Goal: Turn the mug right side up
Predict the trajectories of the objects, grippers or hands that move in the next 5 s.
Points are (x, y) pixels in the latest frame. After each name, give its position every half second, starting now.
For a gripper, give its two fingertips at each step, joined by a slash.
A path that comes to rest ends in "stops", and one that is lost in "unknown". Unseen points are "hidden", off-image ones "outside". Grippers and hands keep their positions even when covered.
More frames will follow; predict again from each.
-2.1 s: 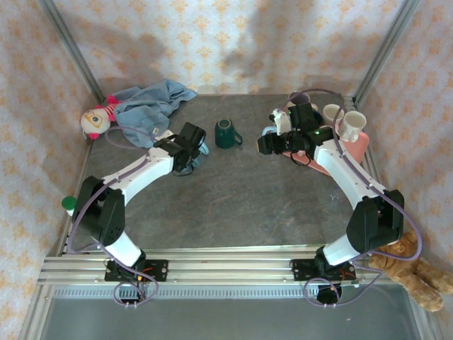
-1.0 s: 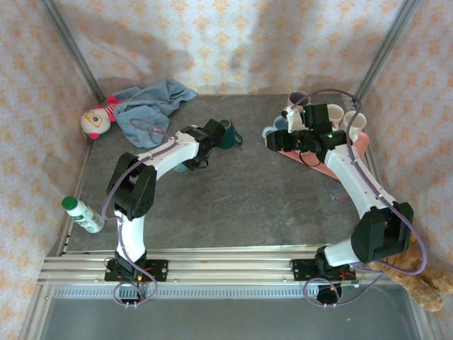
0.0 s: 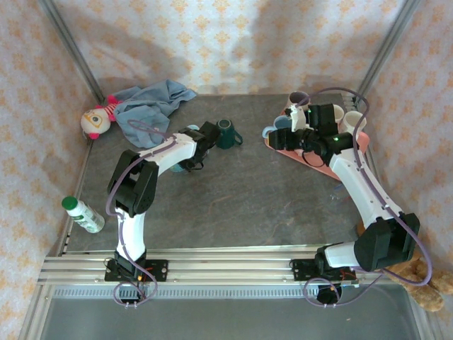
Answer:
teal-blue patterned mug: (179, 161) (178, 163) (184, 162) (194, 154) (210, 137) (220, 125) (223, 123) (224, 122) (226, 120) (231, 119) (235, 122)
robot's left gripper: (184, 161)/(186, 160) (183, 163)/(184, 162) (187, 165)/(188, 163) (196, 155)/(197, 153) (210, 138)/(211, 135) (224, 126)/(225, 124) (225, 125)/(225, 122) (227, 124)/(227, 122) (227, 124)/(228, 122) (225, 133)/(227, 119) (208, 133)/(214, 119)
robot's right gripper: (269, 138)/(280, 136) (269, 139)/(280, 137) (269, 139)/(279, 139) (263, 137)/(269, 147) (243, 132)/(244, 147) (237, 128)/(236, 143) (236, 124)/(233, 137) (233, 123)/(231, 131) (233, 124)/(232, 127) (237, 121)/(236, 124) (242, 125)/(243, 128)

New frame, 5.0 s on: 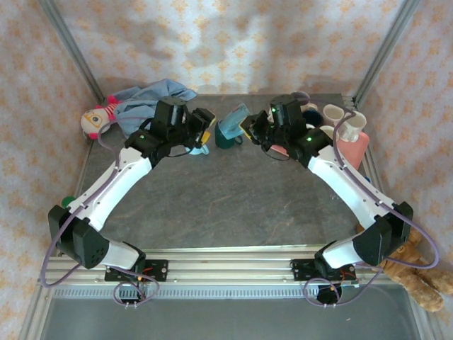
teal-blue patterned mug: (235, 122) (260, 135) (299, 137) (341, 137) (356, 144) (355, 146) (353, 145) (350, 141) (350, 138) stops
robot's left gripper: (208, 132)/(214, 119) (200, 127)/(212, 121) (202, 130)/(213, 130) (208, 136)/(219, 141) (211, 141)/(222, 147) (217, 145)/(228, 152) (221, 148)/(232, 155) (222, 148)/(233, 155) (221, 146)/(233, 153) (218, 146)/(230, 153) (217, 146)/(229, 154)
robot's right gripper: (242, 126)/(243, 128) (262, 143)/(265, 143) (300, 149)/(303, 148) (340, 147)/(343, 148) (353, 154)/(356, 155) (350, 155)/(353, 156) (348, 152)/(350, 153) (346, 149)/(348, 150) stops

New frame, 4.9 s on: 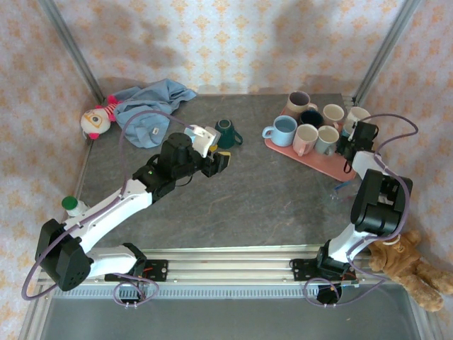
teal-blue patterned mug: (351, 135) (346, 143) (347, 143) hidden (347, 143) stops
dark green mug: (226, 135) (226, 135) (226, 135) (226, 135) (226, 135) (226, 135) (226, 135) (226, 134) (226, 133) (226, 123) (229, 95)
robot's left gripper: (217, 146)/(229, 154) (217, 146)/(229, 154) (212, 144)/(226, 151) (202, 144)/(217, 146) (195, 149)/(211, 149) (187, 149)/(202, 148) (184, 149)/(200, 148) (181, 150)/(197, 148) (181, 150)/(196, 149) (182, 149)/(195, 144) (198, 139)/(204, 128)
robot's right gripper: (345, 145)/(348, 146) (341, 149)/(349, 152) (348, 134)/(362, 142) (282, 134)/(295, 133) (247, 142)/(256, 136) (241, 143)/(249, 136) (236, 141)/(242, 135) (237, 142)/(238, 141) (237, 142)/(238, 141) (235, 138)/(236, 137) (232, 111)/(233, 111)

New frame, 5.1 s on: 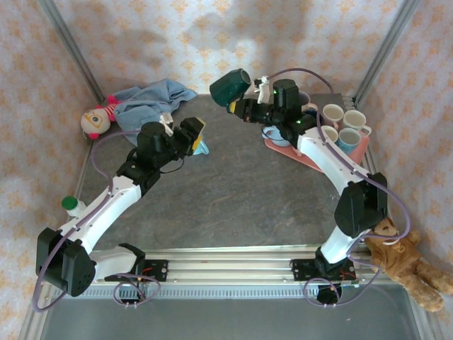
dark green mug: (230, 89) (229, 80) (226, 82) (223, 83) (221, 82) (220, 83) (220, 83) (219, 83) (219, 83) (211, 84) (214, 95)
robot's left gripper: (199, 135)/(204, 123) (204, 119)/(202, 107) (206, 113)/(204, 103) (211, 108)/(209, 98) (210, 111)/(208, 101) (212, 107)/(210, 100) (214, 104)/(213, 98) (215, 104)/(215, 101) (211, 100)/(211, 98) (203, 101)/(203, 99) (202, 108)/(203, 107)
robot's right gripper: (232, 107)/(234, 107) (228, 99)/(229, 100) (221, 99)/(222, 100) (218, 103)/(219, 104) (219, 101)/(220, 102) (216, 103)/(217, 104) (216, 103)/(217, 104) (216, 103)/(217, 105) (215, 100)/(217, 104) (221, 105)/(226, 111) (251, 127)/(262, 128)

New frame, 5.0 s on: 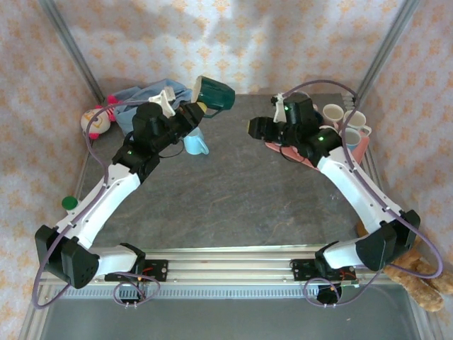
teal-blue patterned mug: (347, 143) (347, 143) (347, 143) (347, 143) (347, 143) (347, 143) (343, 144) (325, 150) (300, 154) (292, 155) (292, 155)
dark green mug: (214, 95) (213, 102) (212, 110) (212, 118) (211, 119) (210, 120) (208, 122) (206, 123) (201, 128) (193, 127) (189, 127)
pink tray: (318, 140) (318, 140) (318, 140) (318, 140) (318, 140) (318, 140) (315, 141) (303, 143) (280, 147) (273, 147) (273, 147)
wide pale blue mug: (282, 131) (282, 131) (283, 131) (283, 131) (283, 131) (283, 131) (281, 130) (268, 125) (247, 125) (240, 125) (239, 125)
pink mug: (304, 140) (304, 140) (304, 140) (304, 140) (304, 140) (304, 140) (301, 139) (284, 137) (261, 139) (253, 140) (253, 140)
grey mug: (326, 140) (326, 140) (326, 140) (326, 140) (326, 140) (326, 140) (322, 141) (304, 142) (281, 144) (274, 144) (274, 144)
beige mug with purple interior: (298, 106) (298, 106) (298, 106) (298, 106) (298, 106) (298, 106) (297, 105) (290, 105) (272, 107) (266, 107) (266, 107)
dark navy mug: (310, 123) (310, 123) (310, 123) (310, 123) (310, 123) (310, 123) (308, 123) (297, 123) (276, 125) (270, 126) (270, 126)
pale blush mug: (332, 118) (332, 118) (332, 118) (332, 118) (332, 118) (332, 118) (330, 118) (319, 123) (297, 127) (291, 127) (291, 127)
cream mug: (352, 125) (352, 125) (352, 125) (352, 125) (352, 125) (352, 125) (350, 126) (338, 135) (315, 140) (308, 142) (308, 142)
robot's left gripper: (202, 108)/(203, 106) (201, 121)/(203, 120) (202, 126)/(204, 125) (199, 126)/(201, 125) (199, 127)/(201, 127) (198, 128)/(200, 127) (198, 130)/(199, 130) (195, 131)/(197, 130) (190, 135)/(192, 134) (180, 134)/(183, 133) (177, 138)/(179, 138)
robot's right gripper: (250, 126)/(262, 128) (266, 159)/(275, 152) (272, 159)/(279, 151) (277, 156)/(281, 149) (281, 156)/(285, 152) (283, 153)/(283, 153) (282, 153)/(282, 153) (261, 147)/(261, 147) (236, 144)/(236, 144) (212, 141)/(219, 137) (211, 114)/(222, 110)

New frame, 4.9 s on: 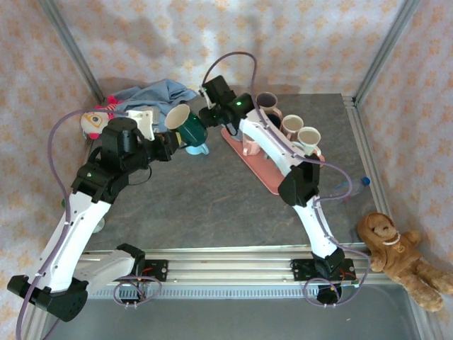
dark green mug: (186, 126) (202, 133) (236, 148) (249, 156) (257, 159) (262, 158) (265, 157) stops
robot's left gripper: (175, 135)/(177, 135) (189, 140)/(191, 140) (224, 152)/(225, 153) (241, 161)/(243, 162) (246, 163)/(247, 165) (254, 162)/(255, 163) (255, 161)/(256, 163) (251, 153)/(259, 160) (216, 137)/(230, 139) (200, 134)/(213, 131) (198, 142)/(210, 138)
robot's right gripper: (205, 118)/(216, 113) (266, 109)/(279, 107) (309, 115)/(321, 119) (312, 123)/(324, 129) (307, 123)/(318, 130) (306, 126)/(317, 133) (305, 126)/(316, 133) (304, 126)/(315, 133) (296, 127)/(308, 133) (292, 127)/(303, 134) (292, 127)/(303, 134)

